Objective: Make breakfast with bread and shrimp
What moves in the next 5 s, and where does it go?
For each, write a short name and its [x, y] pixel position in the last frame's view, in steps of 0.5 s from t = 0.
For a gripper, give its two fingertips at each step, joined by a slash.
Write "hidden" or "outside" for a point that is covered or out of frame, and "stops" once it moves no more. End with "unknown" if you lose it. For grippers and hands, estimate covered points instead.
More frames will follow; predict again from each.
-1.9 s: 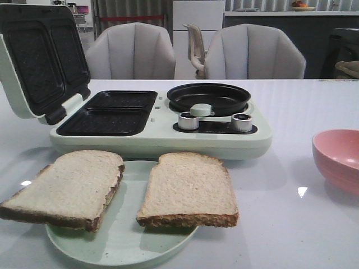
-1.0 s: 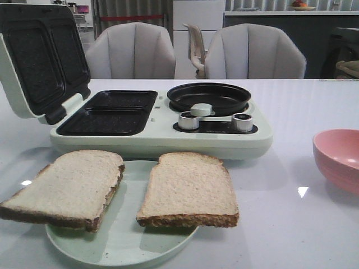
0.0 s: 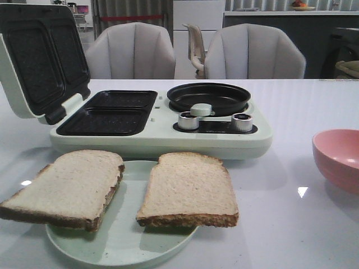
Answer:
bread slice with dark crust: [68, 189] [68, 189] [68, 189] [68, 189] [69, 186] [72, 163] [89, 55] [122, 48] [128, 71] [126, 89] [126, 91]
robot's left gripper: outside outside outside [1, 172]/outside [47, 184]/[38, 223] [31, 179]/[28, 196] [23, 9]/[25, 27] [94, 20]/[96, 32] [108, 55]/[108, 64] [108, 60]/[109, 82] [62, 10]/[76, 35]

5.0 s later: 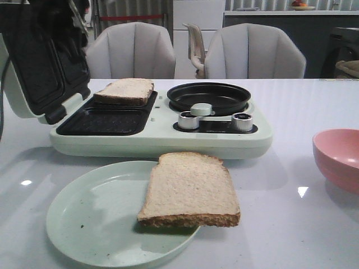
bread slice with golden crust: [190, 191] [190, 191] [190, 191] [190, 191] [186, 192] [183, 192] [178, 149] [122, 51] [102, 77] [97, 109] [96, 115]
robot's left gripper: [58, 7]/[73, 31] outside outside stops
robot's right gripper: outside outside outside [231, 192]/[271, 209] [209, 199]/[236, 210] [215, 202]/[229, 207] [214, 140]/[227, 147] [157, 50]/[168, 61] [121, 73]/[129, 81] [113, 86]/[133, 103] [151, 47]/[180, 59]

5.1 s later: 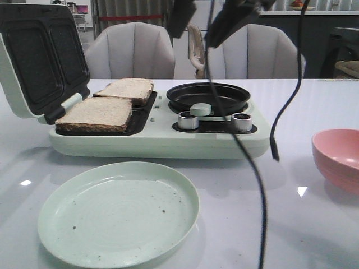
mint green sandwich maker lid: [42, 61] [42, 61] [42, 61] [42, 61] [42, 61] [42, 61] [65, 61] [101, 89] [108, 97] stops
robot's left gripper: outside outside outside outside outside outside [23, 13]/[28, 10] outside outside outside outside
robot's right gripper: [178, 33]/[209, 41] outside outside outside outside outside outside outside outside outside outside

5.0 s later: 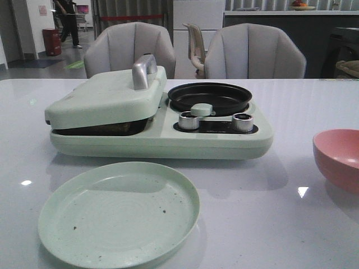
pink bowl: [347, 160] [347, 160] [329, 118] [310, 74] [292, 31] [245, 19] [237, 9] [230, 2] hidden [225, 2] [331, 27]
orange shrimp: hidden hidden hidden hidden [273, 48] [233, 44] [227, 29] [226, 16] [179, 95] stops
orange shrimp: hidden hidden hidden hidden [292, 48] [245, 44] [238, 30] [235, 15] [202, 103] stops
robot's right gripper: outside outside outside outside [328, 8]/[340, 3] outside outside outside outside outside outside

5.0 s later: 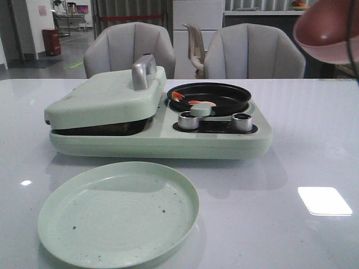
pink bowl: [335, 28] [355, 135] [348, 156] stops

